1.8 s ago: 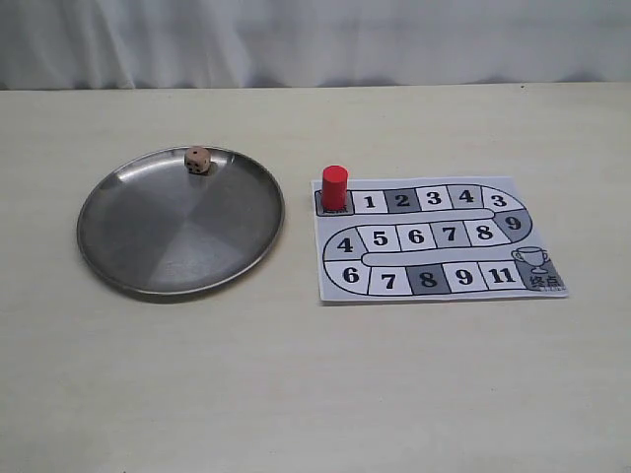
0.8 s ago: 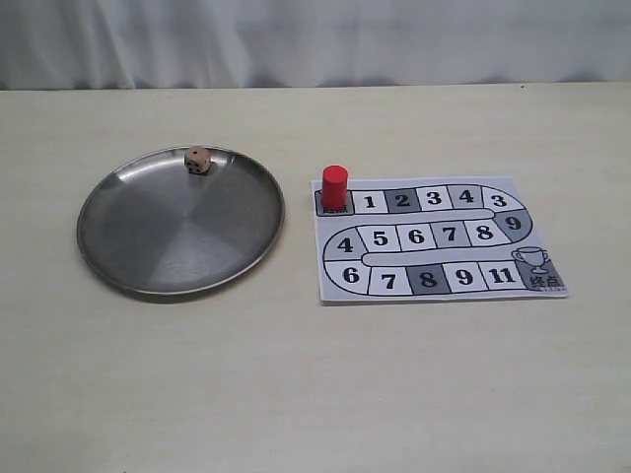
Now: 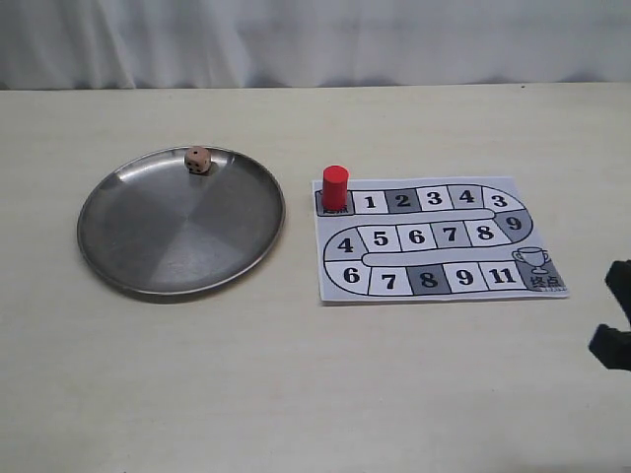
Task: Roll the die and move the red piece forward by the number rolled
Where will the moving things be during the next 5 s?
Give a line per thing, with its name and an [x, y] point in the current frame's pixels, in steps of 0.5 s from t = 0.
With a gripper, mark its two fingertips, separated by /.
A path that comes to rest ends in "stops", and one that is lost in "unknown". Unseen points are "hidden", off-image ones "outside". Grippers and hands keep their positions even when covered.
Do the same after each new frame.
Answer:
wooden die: [198, 161] [198, 161] [198, 161] [198, 161] [198, 161] hidden hidden hidden hidden [406, 200] [414, 247]
robot's right gripper: [619, 272]/[624, 272] [543, 282]/[548, 282] [450, 236]/[497, 235] [345, 193]/[398, 180] [212, 154]/[260, 130] [177, 170]/[221, 146] [182, 168]/[208, 152] [172, 100]/[202, 84] [375, 121]/[407, 109] [404, 189]/[434, 178] [390, 196]/[444, 177]

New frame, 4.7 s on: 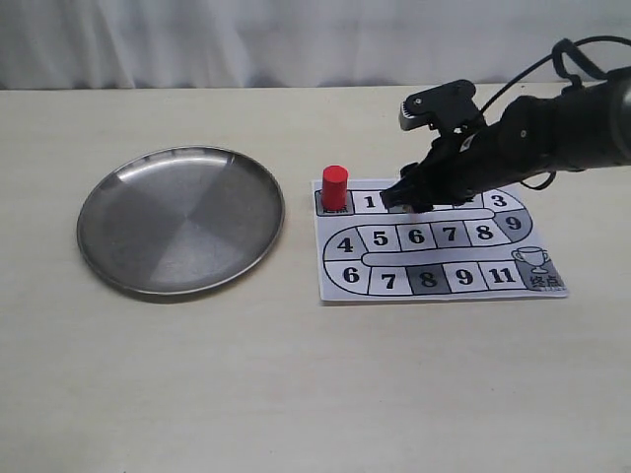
wooden die: [406, 200] [420, 278] [428, 325] stops
red cylindrical game piece: [334, 187] [334, 187] [334, 187] [334, 187] [334, 187] [341, 176] [366, 114] [371, 136] [372, 179] [386, 187] [403, 186]
robot's right gripper: [399, 196]/[435, 182] [389, 195]/[444, 175] [392, 165]/[450, 144] [365, 170]/[422, 145] [321, 166]/[375, 147] [320, 184]/[345, 175] [339, 116]/[367, 108] [353, 186]/[377, 177] [353, 187]/[377, 177] [374, 120]/[401, 111] [386, 186]/[411, 178]

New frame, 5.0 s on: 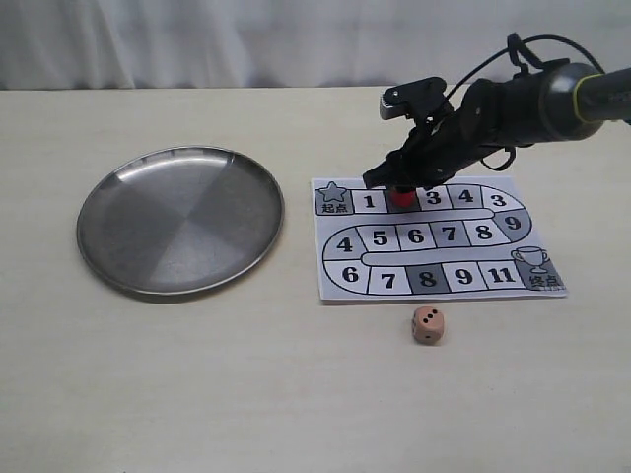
red cylindrical game piece: [403, 186] [412, 173] [434, 140] [432, 185] stops
robot's right gripper: [386, 186]/[411, 178] [395, 154]/[421, 146] [414, 147]/[441, 141] [416, 185]/[441, 177] [412, 188]/[446, 179] outside outside outside outside outside outside

